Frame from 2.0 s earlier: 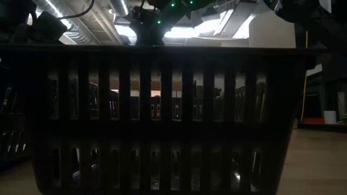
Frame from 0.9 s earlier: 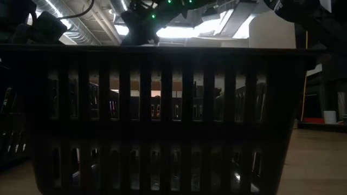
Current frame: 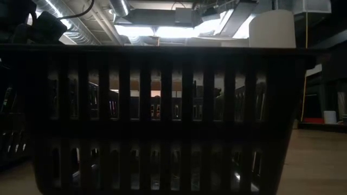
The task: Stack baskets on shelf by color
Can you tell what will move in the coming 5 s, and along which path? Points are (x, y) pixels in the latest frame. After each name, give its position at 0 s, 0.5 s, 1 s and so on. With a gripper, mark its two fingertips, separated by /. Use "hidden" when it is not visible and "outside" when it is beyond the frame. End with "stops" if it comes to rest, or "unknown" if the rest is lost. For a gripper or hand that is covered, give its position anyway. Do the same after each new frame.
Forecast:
black slotted plastic basket: (163, 117) (163, 117) (163, 117) (162, 117) (164, 109) (175, 74) (162, 61) (148, 48) (141, 41) (143, 44) (143, 45)
right gripper: outside outside (164, 58)/(171, 58) (188, 92)/(198, 94) (202, 133)/(212, 146) (194, 86)/(200, 88) (172, 70)/(177, 71) (149, 53)/(153, 54) (138, 45)/(141, 46) (142, 48)/(145, 49) (142, 48)/(144, 49)

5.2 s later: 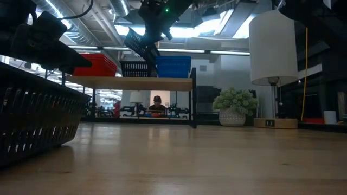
black slotted plastic basket: (143, 45) (141, 53) (140, 59) (138, 61) (137, 62) (137, 62) (137, 63) (138, 65) (138, 68) stops
right gripper: (142, 48)/(144, 49) (141, 49)/(144, 50) (138, 49)/(142, 49) (135, 47)/(139, 48) (136, 55)/(140, 56) (131, 52)/(135, 53) (131, 52)/(136, 53) (133, 54)/(138, 55) (132, 50)/(137, 51) (127, 36)/(132, 38) (127, 25)/(133, 27)

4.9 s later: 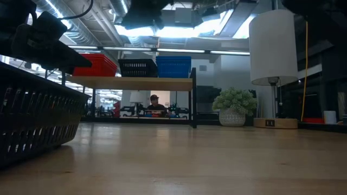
left gripper: (91, 65)/(92, 63) (91, 65)/(92, 63) (91, 65)/(92, 63) (91, 65)/(92, 63) (91, 65)/(92, 63) (91, 65)/(92, 63) (91, 65)/(92, 63) (91, 65)/(92, 63) (91, 65)/(92, 63) (91, 65)/(92, 63) (90, 52)/(91, 50)
right gripper: (121, 26)/(127, 28) (165, 18)/(170, 19) (205, 27)/(210, 27) (233, 90)/(236, 92) (250, 88)/(252, 91) (260, 85)/(262, 87) (268, 78)/(271, 80) (273, 64)/(275, 66) (275, 50)/(277, 52) (275, 47)/(277, 49) (275, 47)/(277, 49)

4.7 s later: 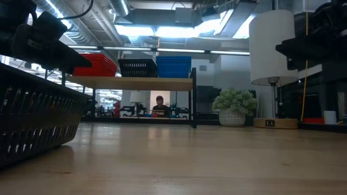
black slotted plastic basket: (35, 114) (35, 114) (35, 114) (35, 114) (35, 114) (35, 114) (35, 114) (60, 73) (104, 10) (133, 13) (134, 28)
left gripper: (91, 65)/(92, 63) (89, 44)/(90, 42) (87, 22)/(89, 20) (84, 11)/(86, 9) (74, 39)/(77, 38) (64, 68)/(68, 67) (43, 89)/(54, 89) (54, 59)/(66, 59) (99, 4)/(104, 4) (136, 12)/(139, 11) (139, 27)/(142, 26)

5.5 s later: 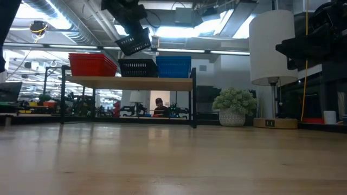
black slotted plastic basket: (134, 42) (133, 51) (138, 67) stops
left gripper: (143, 41)/(145, 40) (145, 47)/(147, 46) (145, 48)/(148, 48) (148, 51)/(150, 51) (136, 63)/(139, 63) (129, 68)/(133, 68) (131, 67)/(134, 67) (136, 60)/(138, 60) (126, 8)/(130, 8) (144, 16)/(146, 15) (153, 34)/(156, 32)

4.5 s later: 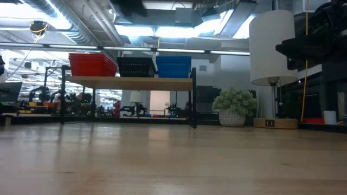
left gripper: (144, 16)/(146, 15) (153, 34)/(156, 32) (111, 37)/(113, 35) (95, 52)/(97, 51) (89, 56)/(91, 55) stops
right gripper: (275, 47)/(277, 49) (275, 47)/(277, 49) (275, 47)/(277, 49) (275, 47)/(277, 49) (275, 47)/(277, 49) (275, 47)/(277, 49) (275, 47)/(276, 50) (272, 50)/(273, 52) (270, 52)/(272, 54) stops

